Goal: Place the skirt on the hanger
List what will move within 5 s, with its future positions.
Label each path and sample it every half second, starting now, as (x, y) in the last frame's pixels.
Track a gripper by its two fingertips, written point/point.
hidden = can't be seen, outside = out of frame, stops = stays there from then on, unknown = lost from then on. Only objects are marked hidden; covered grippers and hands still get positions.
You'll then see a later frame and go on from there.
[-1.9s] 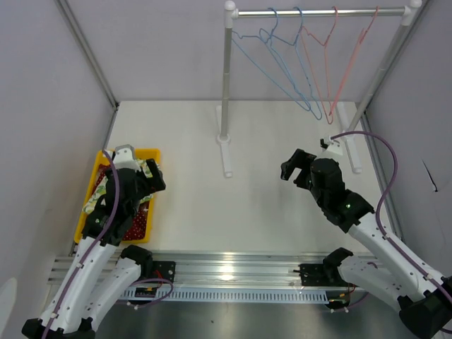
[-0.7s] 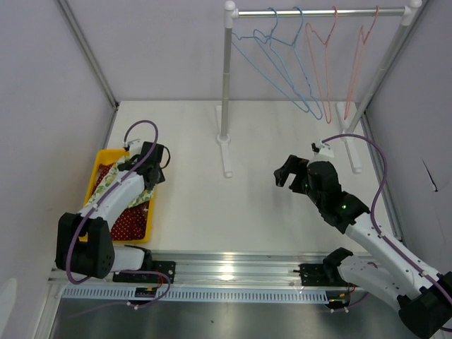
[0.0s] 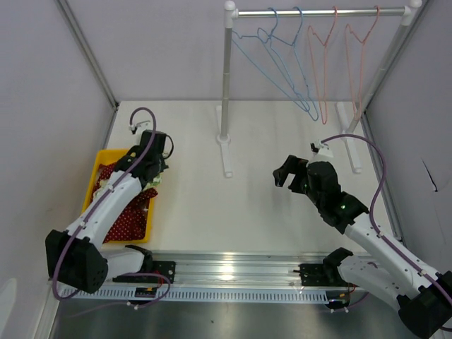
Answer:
lemon-print skirt: (130, 179) (195, 185) (227, 191) (224, 185) (223, 184) (223, 183) (231, 179) (242, 170) (249, 174) (255, 170) (253, 169)
robot's left gripper: (155, 165)/(155, 165) (221, 169)/(221, 169) (243, 161)/(260, 161) (187, 172)/(202, 168) (179, 194)/(194, 191) (183, 195)/(196, 192) (194, 193)/(194, 193) (197, 187)/(197, 187) (200, 178)/(200, 178) (205, 164)/(205, 164) (211, 148)/(211, 148)
robot's right gripper: (274, 172)/(296, 177) (284, 163)/(307, 168) (286, 167)/(310, 173) (242, 192)/(264, 189) (251, 202)/(272, 200) (249, 195)/(266, 195) (264, 188)/(265, 188) (289, 157)/(291, 157) (277, 166)/(297, 168) (270, 209)/(282, 209) (258, 205)/(280, 207)

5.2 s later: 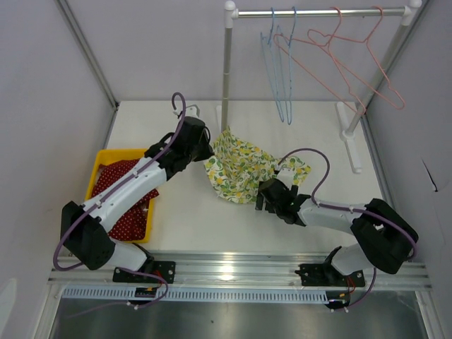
lemon-print skirt: (251, 169) (247, 168) (265, 176) (253, 181) (251, 182) (252, 183) (251, 190) (249, 202) (253, 207) stops
robot's left gripper: (211, 149)/(211, 149) (205, 148)/(205, 148) (210, 160)/(210, 160) (211, 192)/(211, 192) (212, 189)/(212, 189) (211, 188)/(211, 188) (205, 187)/(205, 187) (192, 194)/(205, 191) (212, 154)/(226, 152) (236, 88)/(257, 84) (224, 112)/(244, 109)
robot's right gripper: (261, 201)/(281, 204) (279, 179)/(279, 179) (297, 159)/(297, 159) (284, 197)/(297, 198) (282, 206)/(291, 207) (284, 202)/(284, 202) (284, 223)/(284, 223) (275, 238)/(287, 239) (285, 187)/(298, 191) (286, 176)/(299, 179) (278, 68)/(295, 69)

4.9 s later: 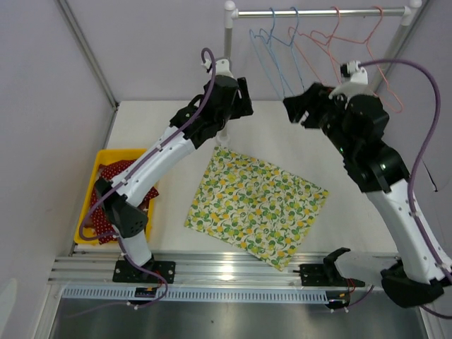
blue wire hanger: (270, 63) (268, 61) (273, 62) (272, 58) (279, 64) (285, 116) (245, 200) (231, 230) (230, 241) (226, 242) (226, 239)
robot's left gripper: (230, 105)/(249, 101) (212, 126)/(231, 123) (203, 133)/(222, 131) (198, 137)/(217, 135) (195, 138)/(213, 136) (200, 140)/(217, 139) (205, 170)/(219, 171) (207, 209)/(219, 209) (194, 217)/(206, 214) (185, 223)/(198, 219) (180, 226)/(196, 222)
robot's right gripper: (285, 99)/(301, 101) (258, 55)/(274, 54) (258, 50)/(273, 48) (268, 44)/(268, 44) (275, 47)/(275, 47) (281, 98)/(281, 98) (234, 196)/(234, 196) (224, 211)/(224, 211) (220, 224)/(220, 224) stops

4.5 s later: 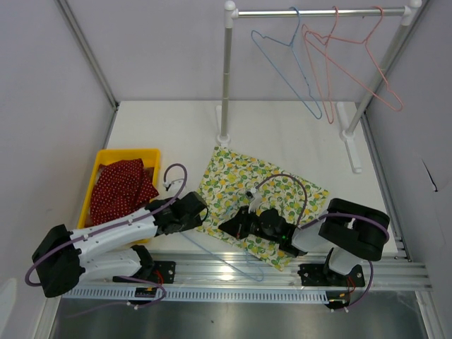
lemon-print skirt: (253, 207) (253, 206) (253, 206) (251, 205) (242, 201) stops
blue wire hanger: (226, 242) (226, 239) (226, 236) (226, 232) (224, 226) (223, 223) (222, 229) (222, 229) (222, 229) (222, 227) (224, 225)
robot's left gripper: (184, 223)/(197, 219) (180, 226)/(196, 221) (194, 219)/(194, 219) (190, 202)/(190, 202) (178, 186)/(178, 186) (179, 180)/(180, 180) (184, 182)/(197, 178) (203, 219)/(217, 220) (211, 228)/(224, 230) (220, 230)/(221, 230) (218, 230)/(220, 231)
robot's right gripper: (219, 226)/(219, 226) (220, 225)/(220, 225) (222, 223)/(222, 223) (227, 219)/(227, 219) (236, 213)/(236, 213) (237, 213)/(237, 213) (228, 220)/(228, 220) (228, 221)/(228, 221) (228, 220)/(228, 220) (228, 220)/(228, 220) (231, 217)/(231, 217)

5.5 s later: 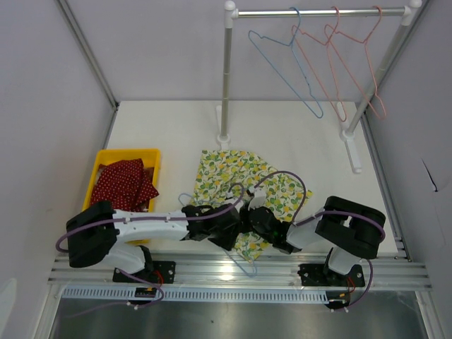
lemon-print skirt: (241, 200) (241, 200) (241, 199) (243, 198) (240, 198) (237, 205) (236, 215) (237, 215) (237, 209) stops
blue wire hanger: (224, 225) (224, 225) (224, 224) (228, 221) (231, 216) (235, 213) (236, 221) (235, 209) (233, 200) stops
robot's left gripper: (220, 236)/(234, 244) (227, 236)/(240, 245) (234, 238)/(234, 238) (227, 232)/(227, 233) (224, 230)/(224, 230) (219, 241)/(220, 241) (218, 240)/(230, 248) (232, 249)/(236, 252) (232, 248)/(237, 252) (229, 255)/(238, 263) (230, 253)/(236, 258)
robot's right gripper: (231, 217)/(231, 217) (231, 218)/(231, 218) (231, 217)/(231, 217) (235, 212)/(235, 212) (240, 209)/(240, 209) (245, 204)/(245, 204) (247, 209)/(247, 209) (252, 205)/(252, 205) (242, 192)/(242, 192) stops

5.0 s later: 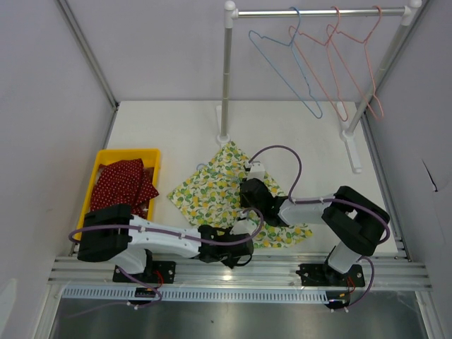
lemon-print skirt: (236, 206) (236, 206) (239, 206) (242, 209) (244, 211) (246, 212) (249, 212) (251, 213) (262, 191) (275, 139) (269, 99)
blue wire hanger: (232, 198) (237, 200) (245, 202) (248, 203) (252, 205) (254, 205) (258, 205) (264, 196) (273, 164) (284, 108) (280, 66)
robot's left gripper: (229, 253)/(236, 259) (235, 250)/(235, 250) (232, 245)/(232, 245) (222, 258)/(222, 258) (218, 265)/(218, 265) (218, 264)/(218, 264) (217, 262)/(217, 262) (215, 251)/(224, 260) (215, 212)/(227, 220) (199, 186)/(213, 193) (198, 179)/(213, 187)
robot's right gripper: (241, 193)/(241, 193) (246, 193)/(246, 193) (254, 195)/(254, 195) (259, 195)/(259, 195) (266, 191)/(266, 191) (261, 189)/(261, 189) (264, 187)/(264, 187) (261, 181)/(261, 181) (267, 156)/(267, 156) (284, 98)/(284, 98) (276, 55)/(276, 55)

